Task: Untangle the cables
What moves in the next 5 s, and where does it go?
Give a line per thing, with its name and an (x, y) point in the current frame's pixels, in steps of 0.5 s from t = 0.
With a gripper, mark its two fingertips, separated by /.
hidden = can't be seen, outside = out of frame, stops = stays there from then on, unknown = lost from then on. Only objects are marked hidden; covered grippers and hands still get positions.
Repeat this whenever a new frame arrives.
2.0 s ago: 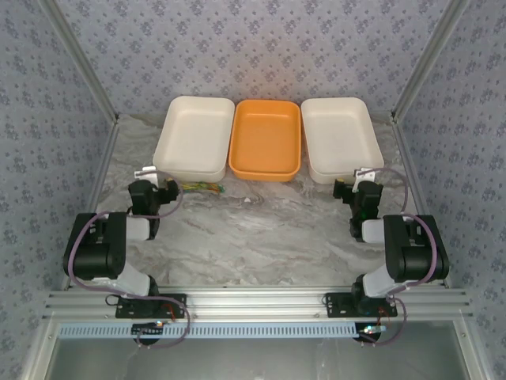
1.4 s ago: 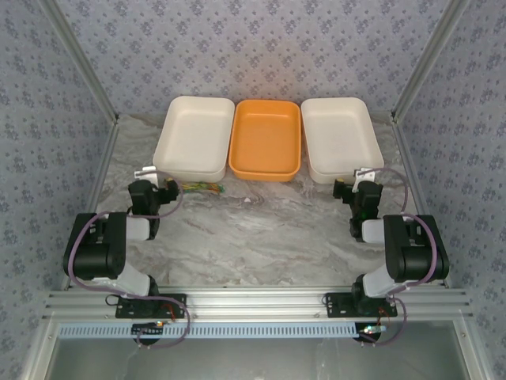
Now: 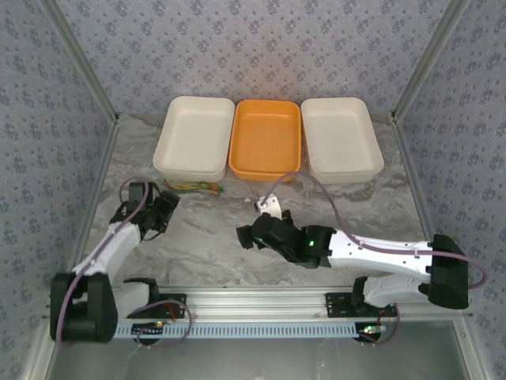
red cable: (198, 187) (198, 187) (201, 194) (200, 206) (198, 210) (199, 206) (200, 202) (201, 201) (203, 203) stops
red cable: (202, 188) (202, 188) (205, 195) (204, 208) (202, 211) (202, 208) (202, 203) (203, 203) (205, 205) (207, 206) (210, 207)
green cable: (199, 187) (199, 187) (202, 194) (200, 207) (198, 210) (200, 207) (202, 203) (204, 203) (207, 206) stops
yellow cable: (195, 187) (195, 187) (198, 193) (197, 206) (195, 209) (197, 205) (199, 200) (202, 200) (204, 203) (207, 204) (210, 205)
robot's left gripper: (168, 218)/(176, 201) (178, 201)/(182, 189) (183, 192)/(183, 192) (180, 202)/(180, 201) (184, 208)/(184, 208) (186, 202)/(187, 202) (185, 200)/(190, 194) (192, 213)/(206, 194) (185, 216)/(196, 197) (196, 212)/(204, 201) (208, 192)/(210, 191)
robot's right gripper: (244, 226)/(273, 216) (242, 221)/(272, 213) (251, 219)/(280, 213) (230, 236)/(250, 216) (211, 230)/(226, 209) (210, 219)/(216, 213) (213, 217)/(215, 216) (219, 217)/(220, 216) (220, 220)/(221, 219) (215, 227)/(217, 226) (216, 227)/(217, 227)

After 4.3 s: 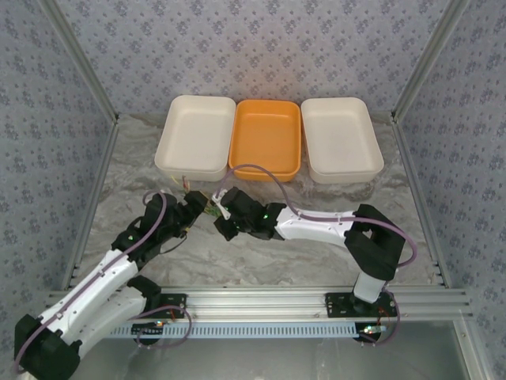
red cable: (204, 203) (206, 203) (208, 203) (210, 203) (210, 207) (209, 208) (210, 207) (217, 207) (220, 209) (222, 211) (224, 213)
red cable: (206, 205) (209, 206) (212, 208) (215, 209) (215, 210) (213, 211) (214, 209) (221, 207) (223, 209) (225, 211) (227, 212)
green cable: (209, 207) (210, 206) (211, 205) (213, 204) (211, 208) (210, 209) (213, 208) (222, 206) (224, 208) (226, 210) (228, 211)
yellow cable: (206, 204) (209, 205) (211, 205) (213, 206) (212, 209) (211, 209) (214, 208) (224, 207) (225, 209) (227, 211) (229, 212)
robot's left gripper: (191, 217)/(204, 199) (202, 198)/(203, 197) (217, 186)/(219, 186) (207, 181)/(208, 180) (203, 189)/(205, 187) (202, 194)/(203, 192) (204, 184)/(206, 183) (201, 186)/(216, 178) (189, 202)/(196, 196) (207, 212)/(215, 205) (215, 206)/(215, 206)
robot's right gripper: (218, 223)/(220, 222) (216, 228)/(217, 226) (214, 230)/(215, 230) (228, 229)/(239, 219) (221, 239)/(237, 220) (219, 218)/(227, 210) (223, 211)/(224, 209) (232, 220)/(233, 219) (240, 222)/(242, 221) (238, 225)/(239, 225) (238, 226)/(240, 226)

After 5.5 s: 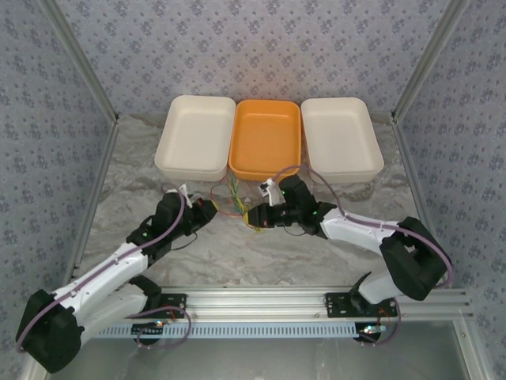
red cable: (232, 206) (276, 191) (262, 201) (253, 203) (239, 226) (236, 226) (235, 222) (235, 218) (225, 214) stops
red cable: (240, 204) (283, 191) (269, 202) (260, 203) (248, 222) (250, 222) (256, 217) (261, 213) (265, 203) (288, 212) (283, 212)
green cable: (241, 205) (285, 190) (270, 202) (263, 204) (249, 226) (251, 226) (256, 222) (262, 218) (266, 207) (290, 213) (292, 214)
yellow cable: (242, 207) (285, 193) (271, 203) (263, 206) (247, 227) (249, 228) (255, 223) (260, 218) (266, 206) (290, 210) (289, 215)
robot's left gripper: (215, 205)/(215, 205) (196, 214)/(196, 213) (228, 211)/(239, 205) (245, 206)/(245, 205) (233, 212)/(234, 212) (229, 212)/(229, 212) (231, 211)/(231, 211) (230, 210)/(230, 210) (193, 213)/(194, 212) (187, 216)/(187, 215) (193, 210)/(194, 210)
robot's right gripper: (246, 219)/(247, 219) (283, 207)/(285, 208) (273, 221)/(275, 221) (265, 221)/(267, 222) (279, 207)/(283, 209) (287, 213)/(294, 216) (262, 213)/(275, 219) (247, 213)/(249, 215) (270, 195)/(271, 197) (293, 200)/(294, 202) (311, 212)/(315, 216)

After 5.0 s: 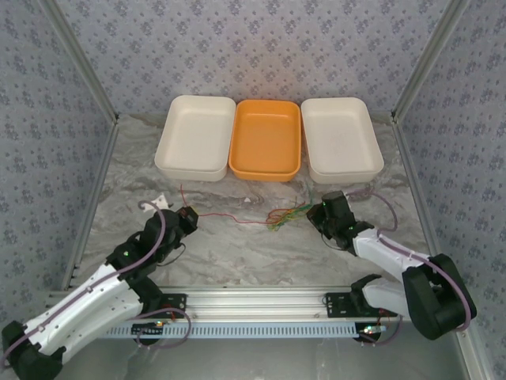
red cable: (228, 215) (225, 213) (221, 211) (218, 214) (230, 205) (252, 190) (272, 179) (292, 168) (335, 125) (340, 126) (340, 131)
red cable: (283, 212) (283, 212) (284, 212) (303, 211) stops
green cable: (292, 214) (292, 214) (292, 214) (312, 212) stops
yellow cable: (289, 215) (290, 215) (290, 215) (308, 215) stops
robot's left gripper: (193, 210)/(193, 210) (196, 208)/(197, 208) (187, 207)/(188, 207) (178, 202)/(179, 202) (186, 188)/(187, 188) (223, 160)/(224, 160) (231, 162)/(231, 162) (214, 158)/(230, 158) (229, 201)/(251, 201) (240, 208)/(263, 211) (243, 211)/(266, 214)
robot's right gripper: (311, 212)/(314, 216) (306, 208)/(317, 221) (308, 206)/(308, 206) (330, 206)/(330, 207) (328, 191)/(337, 202) (264, 193)/(278, 181) (247, 199)/(254, 191) (260, 184)/(260, 184) (342, 109)/(342, 109) (349, 111)/(350, 111) (340, 116)/(354, 119)

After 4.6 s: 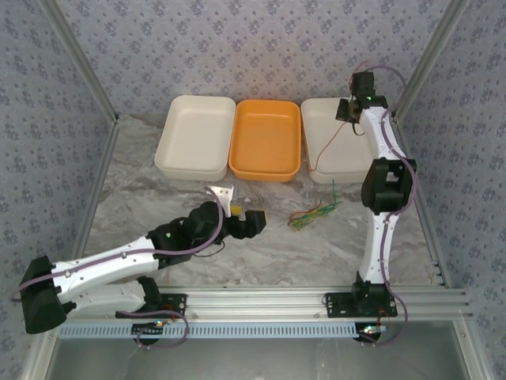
red cable: (341, 126) (339, 132) (338, 138) stops
red cable: (305, 212) (305, 212) (305, 212) (305, 212) (302, 216) (299, 216) (293, 215) (292, 215) (278, 217) (260, 213) (254, 213)
green cable: (315, 212) (315, 212) (315, 212) (314, 213) (311, 214) (307, 207) (301, 204) (300, 204) (308, 200) (312, 204) (298, 215)
yellow cable: (311, 215) (311, 215) (311, 215) (311, 215) (308, 216) (306, 207) (300, 204) (299, 206) (304, 204) (308, 208) (298, 216)
robot's left gripper: (241, 210)/(264, 213) (244, 211)/(267, 213) (244, 219)/(263, 218) (261, 238)/(277, 239) (268, 233)/(284, 233) (260, 221)/(272, 222) (272, 228)/(285, 233) (288, 226)/(291, 227) (277, 229)/(277, 229) (257, 219)/(258, 219) (253, 222)/(253, 222)
robot's right gripper: (348, 114)/(349, 114) (342, 113)/(355, 116) (323, 177)/(336, 182) (324, 206)/(334, 215) (325, 206)/(325, 206) (316, 190)/(317, 190) (307, 190)/(308, 190) (305, 194)/(305, 194) (320, 188)/(320, 188) (331, 186)/(332, 186) (313, 197)/(324, 204)

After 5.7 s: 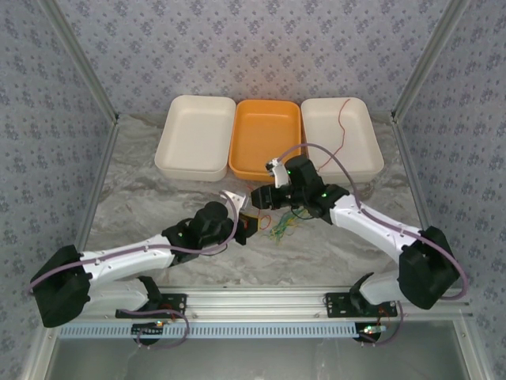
red cable: (262, 215) (274, 208) (285, 199) (283, 201) (282, 202) (283, 201) (283, 201) (284, 200) (292, 198) (304, 197) (309, 196)
robot's left gripper: (259, 220)/(260, 220) (258, 219)/(264, 222) (257, 221)/(268, 224) (267, 214)/(274, 216) (273, 218)/(279, 222) (274, 220)/(278, 222) (274, 219)/(279, 223) (277, 219)/(278, 219) (280, 226)/(280, 227) (299, 238)/(299, 238) (289, 233)/(302, 240)
robot's right gripper: (250, 198)/(259, 196) (264, 192)/(264, 192) (281, 182)/(281, 182) (277, 183)/(277, 183) (275, 185)/(275, 185) (276, 184)/(277, 184) (278, 183)/(278, 183) (279, 185)/(279, 185) (298, 159)/(298, 159) (309, 151)/(310, 151) (319, 141)/(320, 141)

